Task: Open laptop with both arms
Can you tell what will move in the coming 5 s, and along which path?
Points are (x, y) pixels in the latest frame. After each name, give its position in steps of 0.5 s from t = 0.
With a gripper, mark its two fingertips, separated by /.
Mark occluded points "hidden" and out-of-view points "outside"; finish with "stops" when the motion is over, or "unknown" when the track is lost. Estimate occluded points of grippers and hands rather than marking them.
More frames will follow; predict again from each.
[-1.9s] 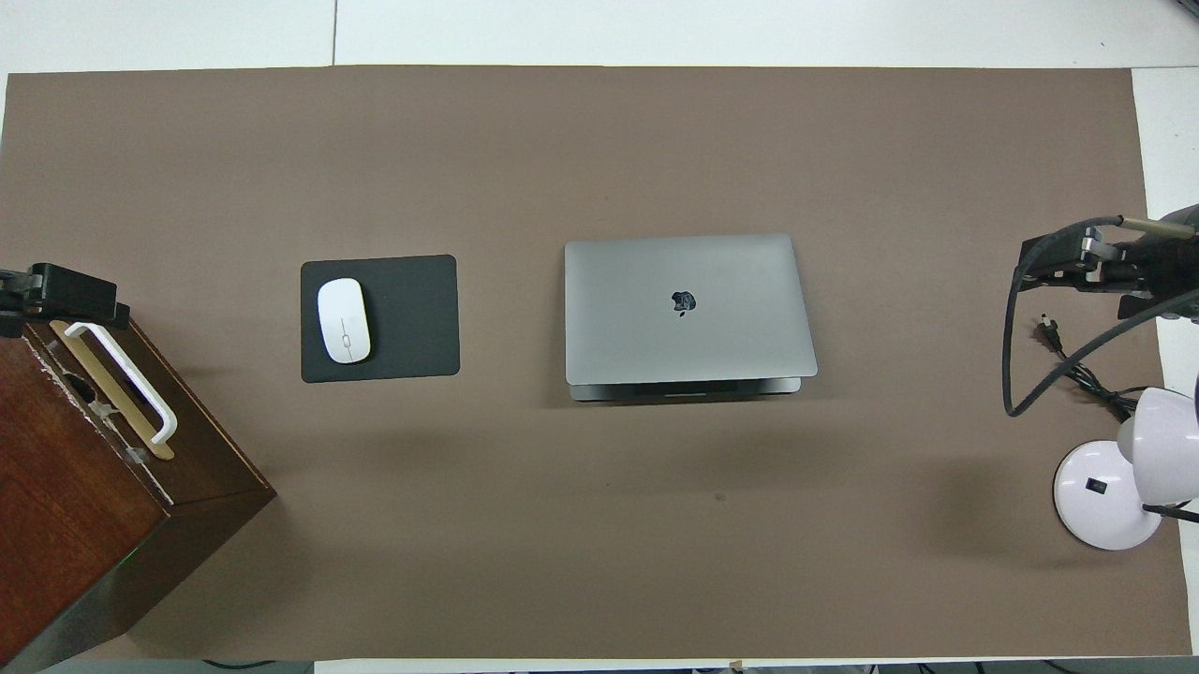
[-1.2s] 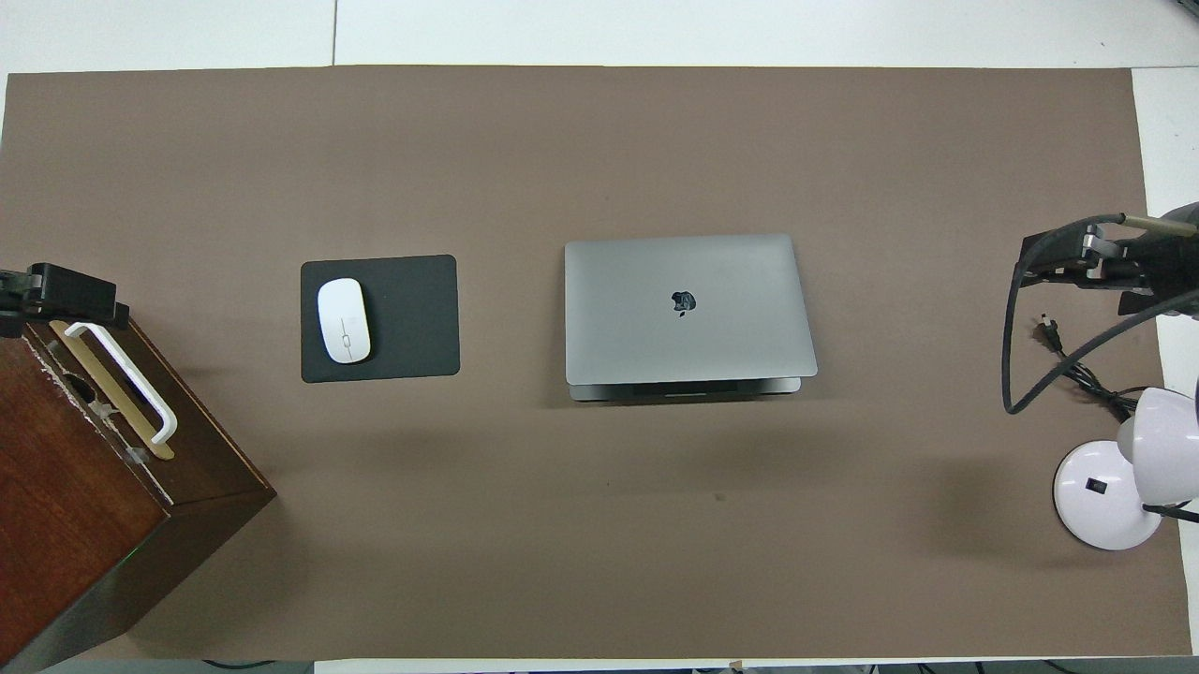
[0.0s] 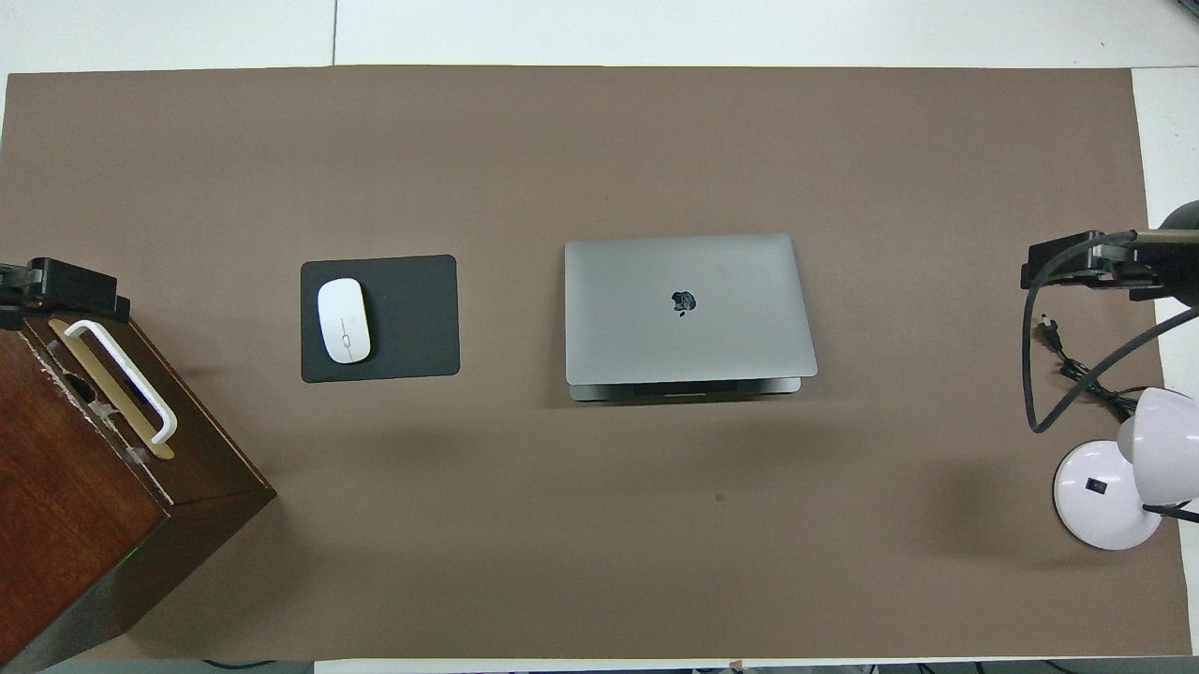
robot's left gripper: (117, 310)/(16, 318) (94, 311)/(63, 313) (97, 305)/(96, 305) (181, 321)/(180, 321) (287, 345)/(286, 345) (390, 369)/(389, 369) (456, 380)/(455, 380) (501, 388)/(501, 387) (529, 396)/(528, 395) (562, 386)/(562, 385) (580, 379)/(579, 378)
robot's right gripper: (1134, 286)/(1031, 276) (1141, 286)/(1038, 275) (1128, 268)/(1032, 257) (1096, 257)/(1013, 243) (1060, 267)/(1000, 248) (987, 289)/(939, 264) (906, 341)/(879, 308) (846, 389)/(835, 346) (804, 412)/(796, 363) (780, 418)/(769, 368) (767, 407)/(752, 356)

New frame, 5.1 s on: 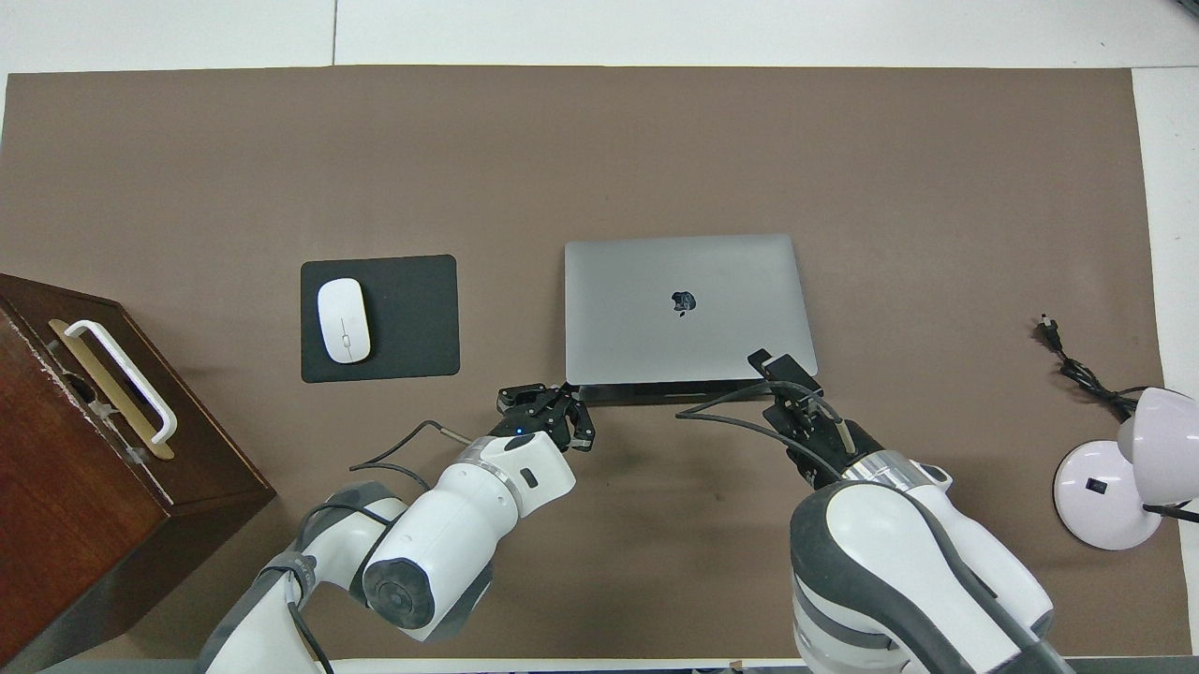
robot's right gripper: (763, 405)/(748, 354) (754, 400)/(737, 349) (743, 383)/(726, 332) (736, 375)/(719, 323) (729, 371)/(711, 320) (701, 383)/(680, 333) (698, 387)/(677, 337) (700, 391)/(679, 341) (722, 377)/(703, 326) (731, 367)/(714, 315) (722, 355)/(703, 304)

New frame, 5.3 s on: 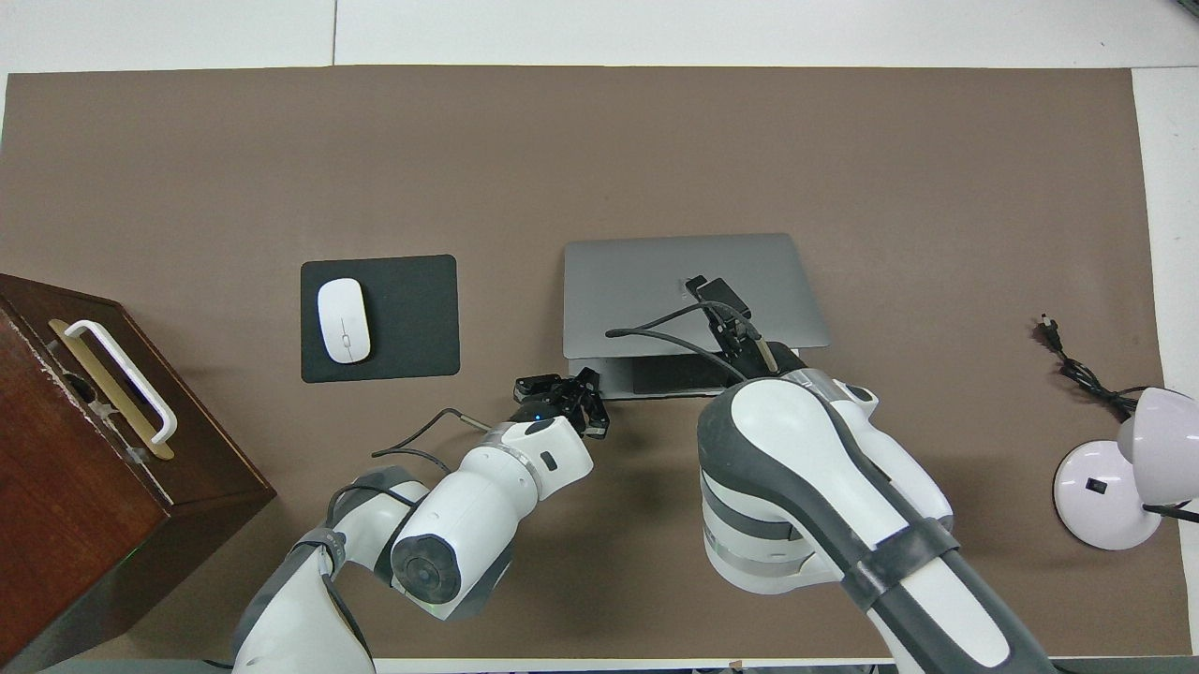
silver laptop: (689, 316) (689, 316) (686, 316) (684, 307) (685, 295) (687, 284) (688, 274) stops
robot's right gripper: (711, 336)/(693, 283) (726, 298)/(710, 243) (756, 254)/(745, 196) (787, 221)/(779, 161) (797, 193)/(791, 131) (797, 180)/(791, 117) (802, 159)/(795, 96) (808, 147)/(798, 86) (687, 221)/(668, 163) (675, 188)/(661, 120) (770, 109)/(739, 48)

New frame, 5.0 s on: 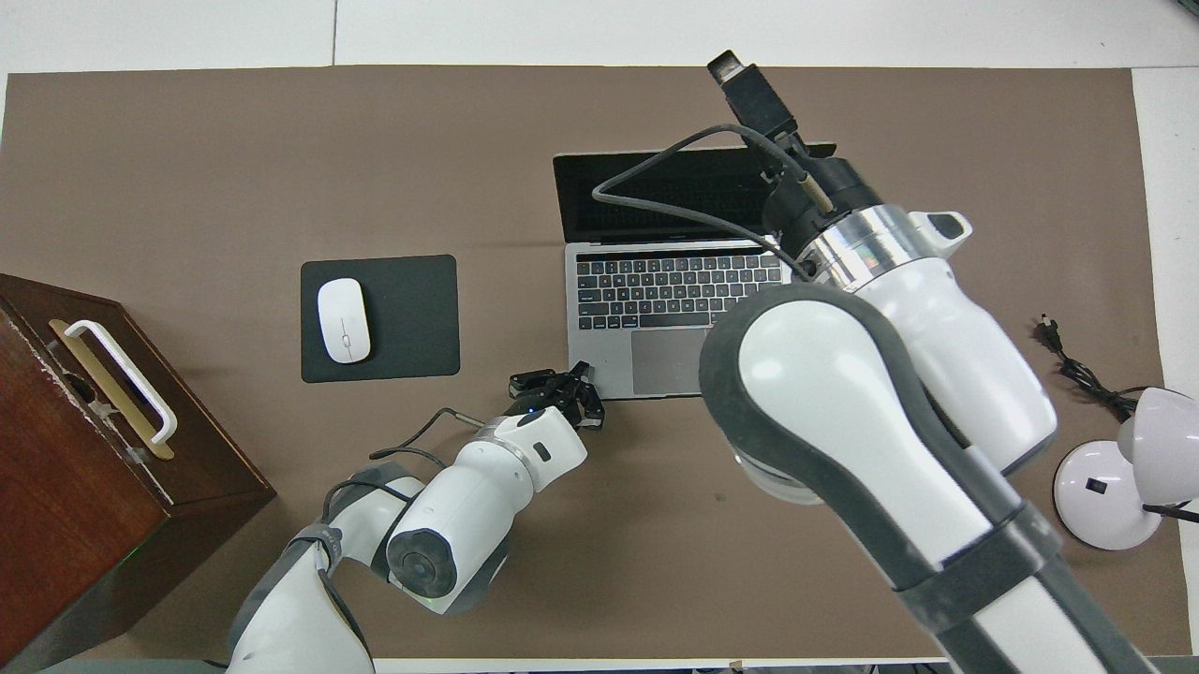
robot's left gripper: (583, 362)/(582, 362) (575, 340)/(574, 340) (538, 326)/(537, 326) (457, 329)/(451, 329) (363, 339)/(286, 333) (240, 326)/(150, 332) (122, 329)/(29, 336) (93, 316)/outside (103, 326)/(4, 335) (115, 314)/(16, 323) (113, 310)/(14, 319)
robot's right gripper: (771, 108)/(740, 48) (962, 32)/outside (1150, 150)/(1064, 153) outside/(1134, 261) outside/(1116, 286) (1178, 356)/(1065, 339) (1181, 386)/(1069, 368) outside/(1140, 384) outside/(1143, 394) outside/(1146, 396) outside/(1135, 405)

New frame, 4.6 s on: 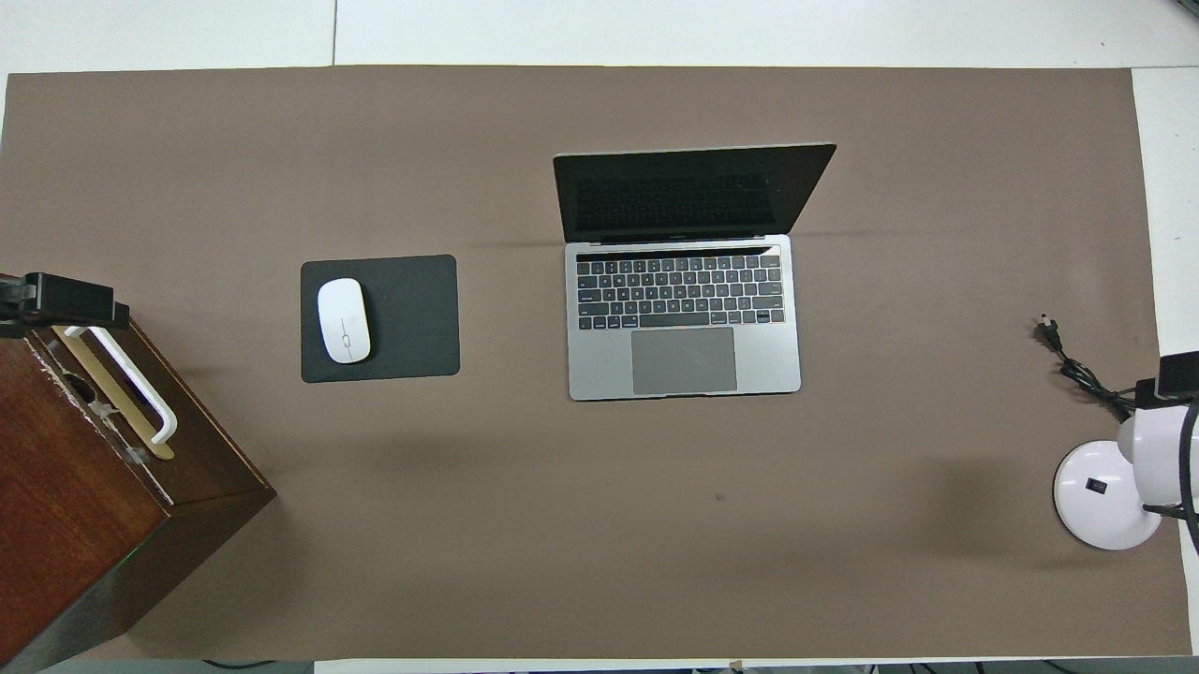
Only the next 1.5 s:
robot's right gripper: outside/(1147, 397) outside/(1134, 408) outside/(1130, 425) outside/(1129, 427)

